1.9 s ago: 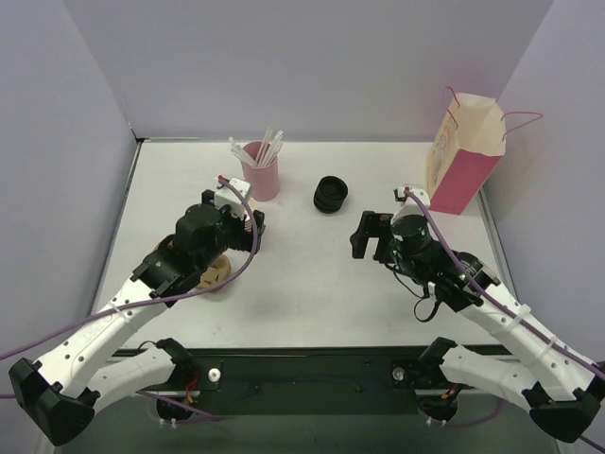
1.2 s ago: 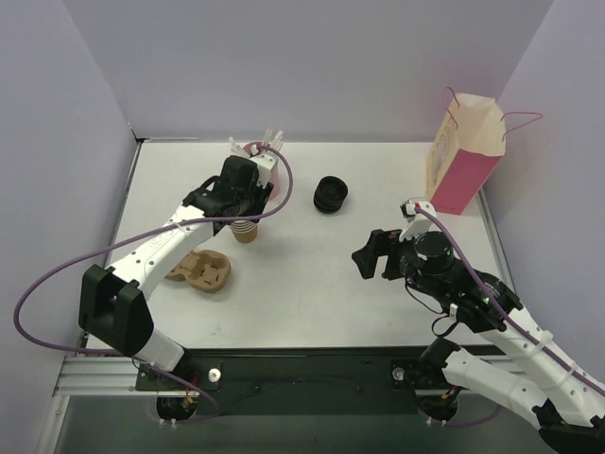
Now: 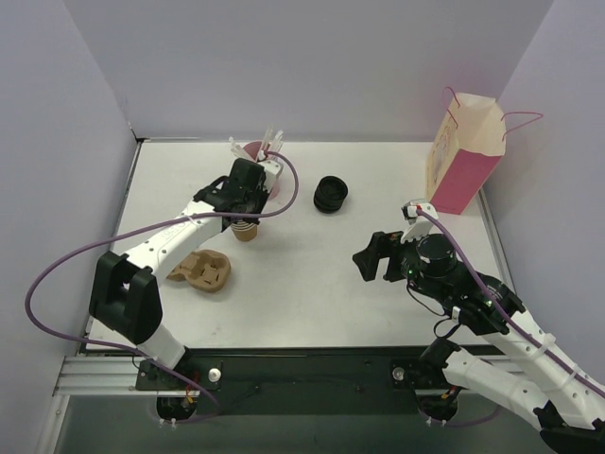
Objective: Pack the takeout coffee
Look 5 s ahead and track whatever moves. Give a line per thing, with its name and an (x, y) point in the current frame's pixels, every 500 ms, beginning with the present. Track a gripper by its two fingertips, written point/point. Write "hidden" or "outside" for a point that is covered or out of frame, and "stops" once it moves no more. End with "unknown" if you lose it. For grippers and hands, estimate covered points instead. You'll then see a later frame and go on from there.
brown paper cup: (242, 215) hidden hidden (240, 213) (240, 212) hidden hidden hidden (317, 258) stops
robot's left gripper: (254, 212)/(254, 212) (244, 205)/(244, 205) (241, 197)/(241, 197) (243, 202)/(243, 202) (248, 210)/(248, 210) (256, 180)/(256, 180) (313, 222)/(313, 222) (325, 254)/(325, 254) (324, 253)/(332, 259) (272, 203)/(302, 217) (240, 226)/(271, 244)
robot's right gripper: (355, 256)/(386, 249) (355, 256)/(386, 249) (355, 256)/(386, 249) (351, 254)/(382, 249) (316, 231)/(339, 236) (334, 228)/(357, 232) (396, 235)/(422, 240) (402, 240)/(428, 245) (402, 240)/(429, 245) (375, 210)/(405, 216) (352, 183)/(374, 193)

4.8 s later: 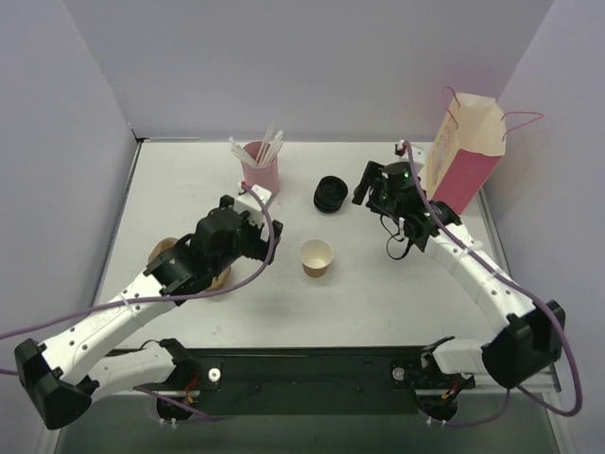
robot's right gripper: (358, 191)/(384, 199) (349, 188)/(367, 197) (341, 181)/(356, 188) (342, 194)/(354, 198) (343, 195)/(350, 197) (343, 193)/(348, 195) (340, 189)/(346, 192) (340, 182)/(350, 186) (334, 184)/(345, 185) (338, 188)/(349, 188) (338, 190)/(348, 189)

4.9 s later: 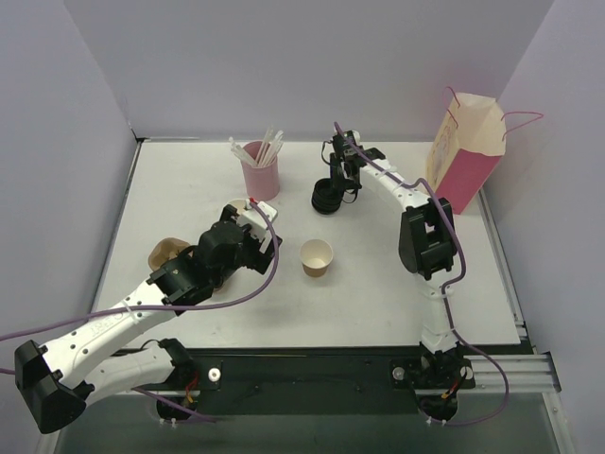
black cup lid: (328, 191) (327, 190) (328, 180) (319, 181) (309, 195) (311, 197) (312, 202) (313, 202) (308, 212) (304, 228) (309, 237)
robot's left gripper: (244, 226)/(272, 245) (244, 226)/(272, 246) (244, 226)/(272, 246) (250, 224)/(278, 240) (260, 217)/(283, 231) (276, 208)/(291, 211) (290, 201)/(299, 202) (300, 200)/(303, 201) (297, 210)/(297, 210) (289, 232)/(289, 232) (304, 242)/(304, 242)
robot's right gripper: (338, 189)/(348, 189) (341, 190)/(346, 189) (341, 182)/(345, 183) (330, 187)/(334, 188) (317, 202)/(318, 204) (315, 198)/(315, 200) (313, 204)/(312, 205) (312, 205)/(312, 206) (324, 210)/(326, 217) (354, 227)/(378, 231) (358, 235)/(383, 238)

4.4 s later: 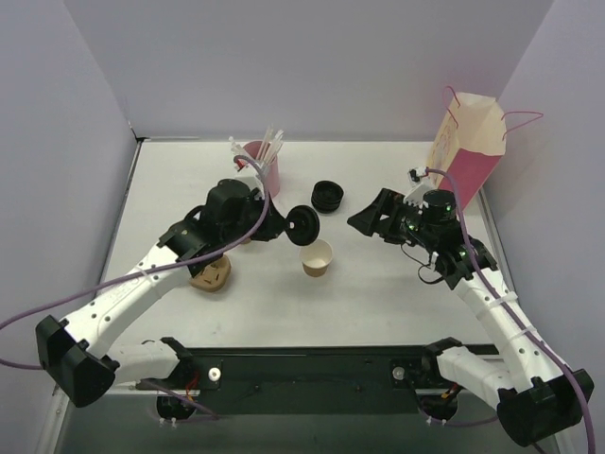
black cup lid: (302, 225) (307, 235) (312, 245) (315, 250) stops
robot's left gripper: (287, 224)/(287, 224) (301, 242)/(301, 242) (306, 243)/(306, 243) (303, 244)/(303, 244) (303, 245)/(305, 246) (301, 241)/(310, 244) (277, 235)/(289, 237) (280, 236)/(293, 238) (285, 248)/(297, 249) (289, 249)/(300, 249) (291, 248)/(301, 248)
robot's right gripper: (349, 220)/(371, 226) (357, 234)/(383, 237) (358, 236)/(383, 238) (357, 237)/(383, 238) (357, 237)/(383, 238) (352, 236)/(377, 238) (333, 243)/(354, 247) (325, 240)/(344, 243) (322, 247)/(333, 248) stops

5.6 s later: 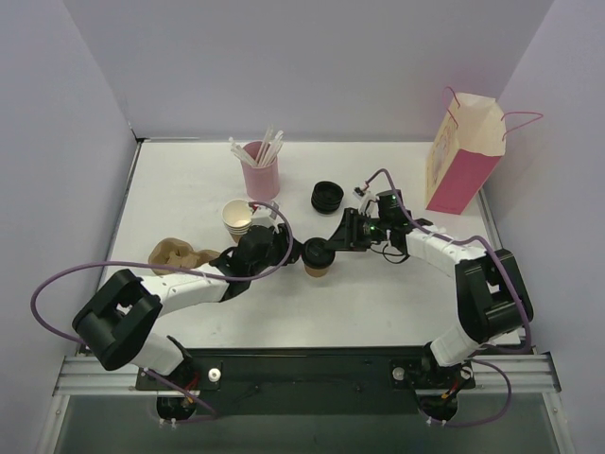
robot's left gripper: (293, 250)/(303, 250) (302, 262)/(310, 263) (291, 291)/(298, 292) (291, 267)/(300, 268) (299, 266)/(308, 266) (303, 264)/(311, 263) (305, 264)/(310, 263) (305, 265)/(309, 265) (304, 263)/(308, 263) (285, 255)/(294, 255) (300, 254)/(310, 255)
robot's right gripper: (327, 248)/(334, 249) (328, 249)/(335, 250) (328, 250)/(335, 251) (328, 249)/(335, 251) (328, 249)/(335, 251) (328, 249)/(336, 250) (329, 250)/(335, 251) (329, 250)/(335, 252) (329, 249)/(336, 250) (333, 248)/(347, 252) (337, 254)/(352, 256)

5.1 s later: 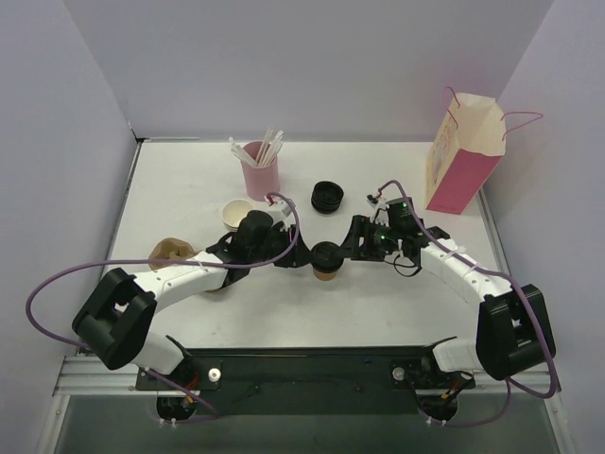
brown paper cup: (327, 262) (328, 262) (328, 261) (328, 261) (329, 260) (337, 248) (362, 215) (369, 200) stops
black cup lid: (327, 256) (328, 256) (328, 255) (328, 255) (329, 254) (337, 242) (362, 208) (370, 193) stops
robot's left gripper: (305, 256)/(315, 258) (309, 263)/(319, 265) (309, 264)/(319, 265) (301, 253)/(312, 253) (270, 221)/(285, 225) (255, 228)/(271, 234) (243, 223)/(260, 229) (239, 222)/(260, 229) (233, 220)/(263, 231) stops
robot's right gripper: (337, 255)/(352, 257) (335, 259)/(347, 261) (335, 259)/(345, 261) (335, 255)/(348, 258) (334, 252)/(348, 254) (340, 243)/(350, 244) (371, 203)/(380, 208) (373, 191)/(390, 201) (409, 136)/(435, 140) (453, 126)/(479, 131) (453, 137)/(468, 139)

